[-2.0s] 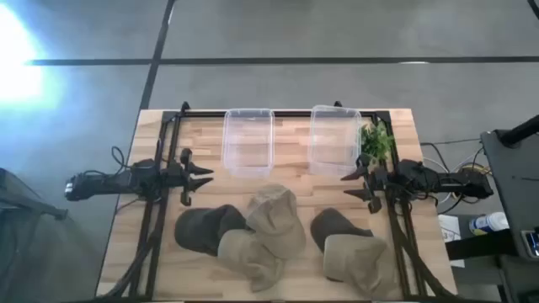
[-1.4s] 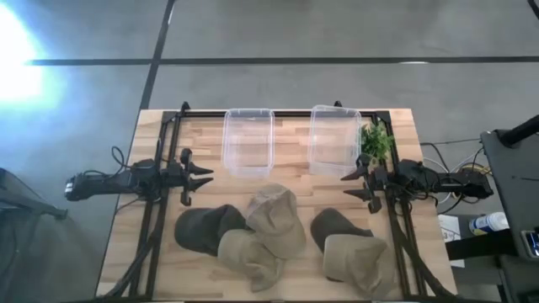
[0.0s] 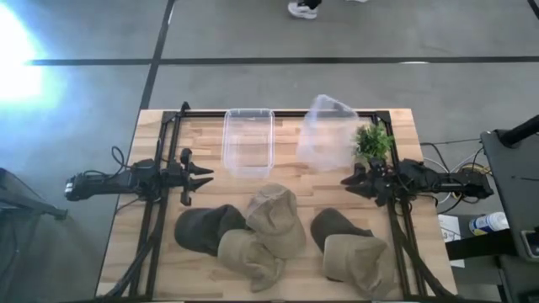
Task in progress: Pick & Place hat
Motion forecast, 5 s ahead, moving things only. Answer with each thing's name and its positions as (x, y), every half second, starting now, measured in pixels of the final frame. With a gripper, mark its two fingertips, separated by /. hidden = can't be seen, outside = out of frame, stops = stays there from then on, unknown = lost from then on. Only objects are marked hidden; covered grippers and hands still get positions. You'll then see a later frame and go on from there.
black cap: (341, 238) (341, 238) (341, 238) (341, 238) (339, 237) (338, 237) (341, 237) (346, 239) (350, 241) (355, 242) (336, 207)
tan cap: (360, 265) (360, 265) (360, 265) (360, 265) (357, 264) (356, 266) (360, 269) (363, 273) (366, 277) (369, 280) (350, 257)
clear plastic bin: (327, 134) (312, 130) stops
robot's right gripper: (345, 188)/(341, 183) (345, 178)/(342, 174) (337, 208)/(335, 204) (328, 221)/(324, 213) (323, 223)/(317, 216) (312, 223)/(306, 216) (320, 227)/(316, 221) (331, 231)/(327, 225) (334, 234)/(331, 231) (341, 230)/(341, 230) (327, 202)/(327, 202)

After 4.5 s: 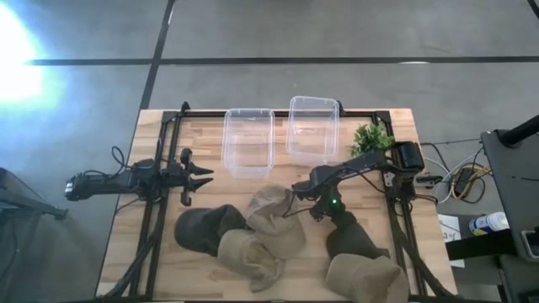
black cap: (355, 242) (336, 207) (317, 172) (314, 140) (317, 122) (310, 141) (315, 140) stops
tan cap: (369, 280) (350, 257) (330, 234) (323, 225) stops
tan cap: (275, 221) (272, 218) (268, 216) stops
robot's left gripper: (214, 173)/(214, 179) (214, 173)/(214, 179) (214, 173)/(214, 179) (214, 173)/(214, 179) (214, 173)/(214, 179) (214, 173)/(214, 179) (214, 173)/(214, 179) (214, 173)/(214, 179) (209, 169)/(207, 172) (203, 154)/(200, 155) (220, 175)/(219, 177)
robot's right gripper: (341, 230)/(341, 230) (327, 202)/(327, 202) (330, 167)/(330, 167) (356, 103)/(356, 103) (332, 120)/(332, 120) (323, 132)/(324, 131) (324, 118)/(330, 114) (327, 177)/(328, 170) (322, 193)/(325, 187) (323, 213)/(326, 207) (320, 227)/(324, 222)

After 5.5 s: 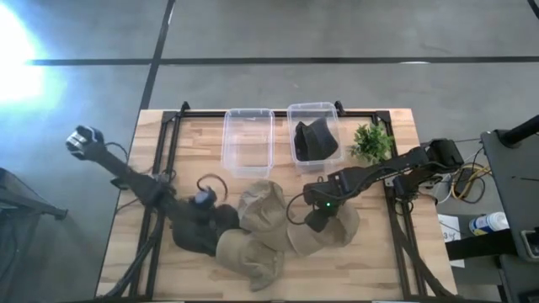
tan cap: (323, 225) (320, 225) (323, 224) (321, 224) (315, 224) (314, 220) (298, 182) (264, 104) (246, 120) (247, 136) (252, 146)
robot's left gripper: (232, 221)/(232, 222) (258, 236)/(258, 237) (288, 231)/(288, 238) (291, 229)/(290, 237) (302, 225)/(302, 230) (299, 226)/(299, 226) (277, 184)/(277, 184) (247, 114)/(247, 115) (229, 120)/(229, 120) (235, 140)/(236, 140) (246, 149)/(249, 151)
robot's right gripper: (316, 224)/(320, 220) (315, 222)/(318, 218) (318, 224)/(321, 220) (317, 224)/(319, 220) (312, 228)/(314, 224) (312, 221)/(314, 217) (332, 172)/(333, 167) (340, 164)/(342, 159) (338, 166)/(340, 162) stops

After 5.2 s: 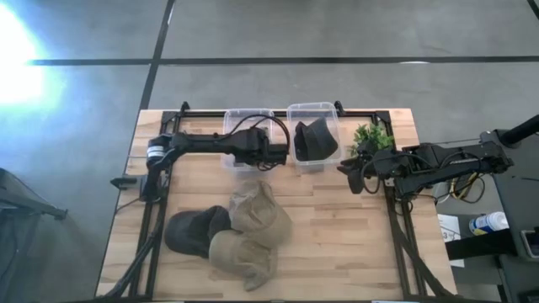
tan cap: (259, 214) (259, 214) (259, 214) (260, 214) (262, 215) (257, 216) (261, 210) (260, 129) (254, 136) (249, 142) (247, 143)
robot's left gripper: (246, 149)/(252, 151) (249, 152)/(257, 157) (255, 206)/(257, 216) (234, 204)/(234, 214) (237, 210)/(236, 219) (247, 220)/(246, 230) (236, 207)/(239, 218) (217, 185)/(221, 197) (216, 183)/(221, 194) (218, 202)/(221, 212) (210, 235)/(214, 243)
robot's right gripper: (337, 168)/(340, 164) (338, 177)/(341, 173) (323, 219)/(325, 216) (299, 244)/(305, 243) (282, 232)/(288, 234) (275, 218)/(278, 218) (276, 206)/(276, 206) (276, 133)/(276, 133) (254, 142)/(254, 142) (243, 146)/(248, 145) (247, 148)/(254, 141)

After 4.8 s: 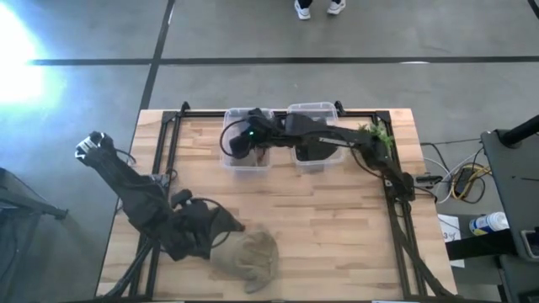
tan cap: (245, 259) (245, 259) (246, 256) (247, 252) (244, 242) (246, 237) (254, 230) (257, 225) (259, 222) stops
dark gray cap: (203, 232) (203, 232) (206, 231) (209, 230) (208, 226) (206, 221) (204, 214) stops
robot's left gripper: (210, 218)/(213, 227) (213, 251)/(217, 257) (212, 248)/(217, 252) (229, 245)/(233, 247) (239, 246)/(241, 248) (229, 245)/(229, 245) (233, 238)/(233, 238) (246, 229)/(246, 230) (247, 228)/(246, 229) (254, 225)/(254, 226) (256, 226)/(255, 228)
robot's right gripper: (242, 140)/(250, 136) (258, 186)/(265, 177) (253, 239)/(260, 233) (252, 243)/(258, 239) (245, 236)/(251, 231) (261, 229)/(262, 218) (269, 217)/(268, 205) (267, 234)/(264, 222) (274, 229)/(271, 217) (269, 239)/(266, 226) (266, 232)/(266, 232)

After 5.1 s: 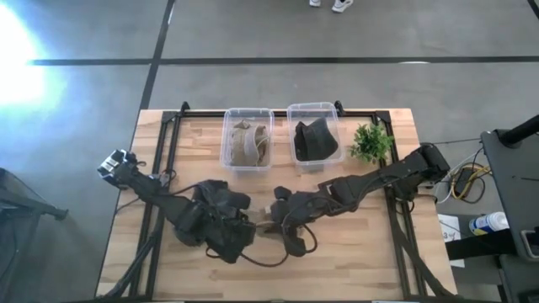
tan cap: (262, 223) (264, 198) (269, 158) (271, 135) (265, 133) (252, 128) (239, 124) (248, 126) (249, 135) (249, 141) (248, 141)
robot's left gripper: (255, 224)/(254, 228) (233, 213)/(239, 221) (224, 169)/(229, 169) (226, 137)/(232, 137) (243, 140)/(250, 140) (239, 138)/(239, 138) (206, 118)/(206, 118) (230, 137)/(230, 137) (239, 143)/(239, 143) (239, 142)/(241, 144) (233, 132)/(240, 138)
robot's right gripper: (266, 232)/(266, 232) (269, 210)/(269, 210) (265, 173)/(265, 173) (260, 154)/(260, 154) (257, 155)/(257, 155) (255, 159)/(257, 155) (274, 167)/(277, 158) (289, 172)/(294, 164) (289, 175)/(294, 167) (289, 179)/(294, 171) (289, 180)/(294, 172)

